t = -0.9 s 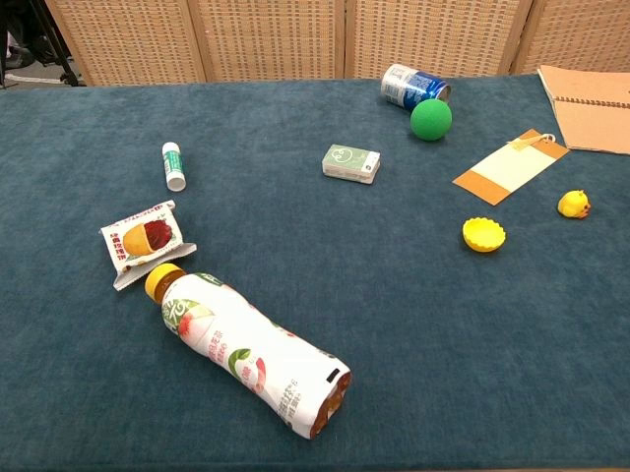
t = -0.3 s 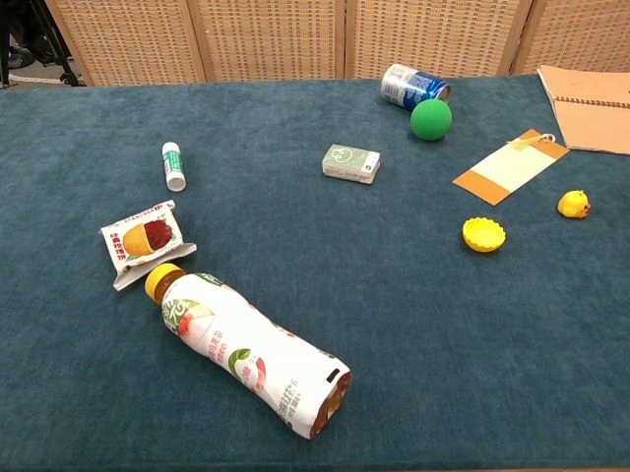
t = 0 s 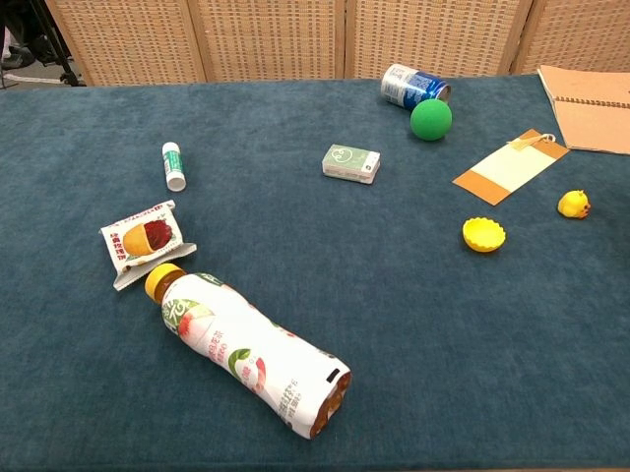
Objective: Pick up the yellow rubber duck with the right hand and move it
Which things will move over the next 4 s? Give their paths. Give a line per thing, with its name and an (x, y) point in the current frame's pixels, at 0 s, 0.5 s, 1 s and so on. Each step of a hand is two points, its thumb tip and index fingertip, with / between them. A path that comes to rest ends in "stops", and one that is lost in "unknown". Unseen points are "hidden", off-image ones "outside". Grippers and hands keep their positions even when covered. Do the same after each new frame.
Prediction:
yellow rubber duck: (574, 205) (574, 205) (574, 205) (574, 205) (557, 189) (500, 164) (470, 211) (479, 221) (480, 224)
right robot hand: outside (603, 204)/(594, 168) (576, 207)/(568, 184) (572, 211)/(567, 191) (553, 197)/(549, 177) (498, 175)/(489, 151) (468, 222)/(459, 198) (476, 231)/(469, 208) (484, 235)/(465, 206)

